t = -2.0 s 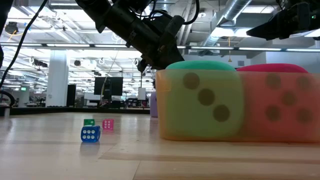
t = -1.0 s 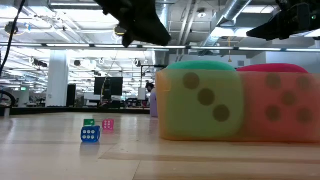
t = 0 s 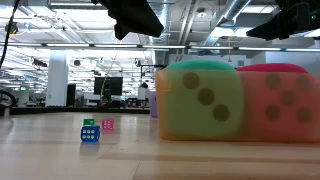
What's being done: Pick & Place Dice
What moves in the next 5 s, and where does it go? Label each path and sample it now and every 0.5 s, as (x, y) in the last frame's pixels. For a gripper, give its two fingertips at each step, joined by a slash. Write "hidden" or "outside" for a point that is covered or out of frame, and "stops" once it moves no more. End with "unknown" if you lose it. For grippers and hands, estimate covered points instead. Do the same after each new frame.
robot's left gripper: (161, 34)/(162, 30) (160, 35)/(162, 31) (157, 41)/(163, 27) (157, 43)/(164, 25) (157, 43)/(164, 25) (157, 42)/(164, 25) (157, 42)/(163, 24) (135, 56)/(139, 40) (134, 79)/(137, 66) (124, 112)/(122, 104) (109, 119)/(103, 116)

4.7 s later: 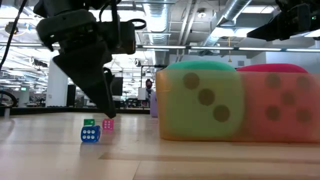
robot's left gripper: (115, 116)/(110, 110) (111, 119)/(106, 116) (111, 118)/(107, 116) (118, 130)/(115, 131) (110, 122)/(106, 120) (111, 121)/(108, 120) (112, 121)/(109, 119) (115, 120)/(112, 118) (111, 125)/(108, 123) stops

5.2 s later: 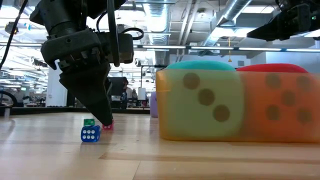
small pink die: (108, 125) (108, 124) (108, 124) (109, 124) (113, 114) (136, 71) (155, 46) (166, 35) hidden hidden hidden
robot's left gripper: (110, 125)/(109, 124) (110, 125)/(108, 124) (110, 125)/(109, 125) (110, 125)/(109, 124) (112, 120)/(112, 120) (138, 73)/(138, 71) (164, 38)/(165, 36) (171, 34)/(172, 32) (189, 58)/(191, 56) (189, 78)/(191, 76) (189, 78)/(192, 76)

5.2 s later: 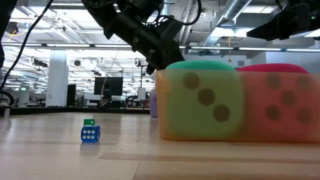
robot's left gripper: (188, 76)/(191, 73) (165, 46)/(166, 44) (141, 26)/(141, 26) (113, 53)/(113, 53) (101, 71)/(101, 71) (100, 74)/(104, 66) (99, 76)/(107, 60) (98, 76)/(107, 60) (98, 85)/(101, 75) (94, 112)/(95, 114) (93, 113)/(96, 115)

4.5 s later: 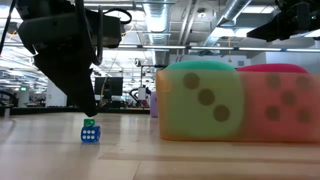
robot's left gripper: (94, 112)/(95, 114) (93, 113)/(96, 115) (96, 122)/(100, 123) (95, 122)/(99, 123) (95, 122)/(99, 123) (94, 123)/(96, 124) (87, 127)/(87, 128) (92, 126)/(94, 126) (93, 126)/(94, 126) (91, 128)/(91, 128) (103, 124)/(104, 124)

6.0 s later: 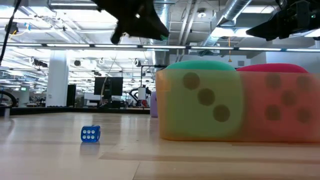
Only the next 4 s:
robot's left gripper: (164, 37)/(166, 35) (176, 73)/(179, 72) (181, 76)/(185, 73) (181, 75)/(185, 73) (182, 74)/(186, 72) (180, 76)/(188, 71) (182, 70)/(191, 64) (182, 28)/(189, 19) (185, 16)/(191, 5)

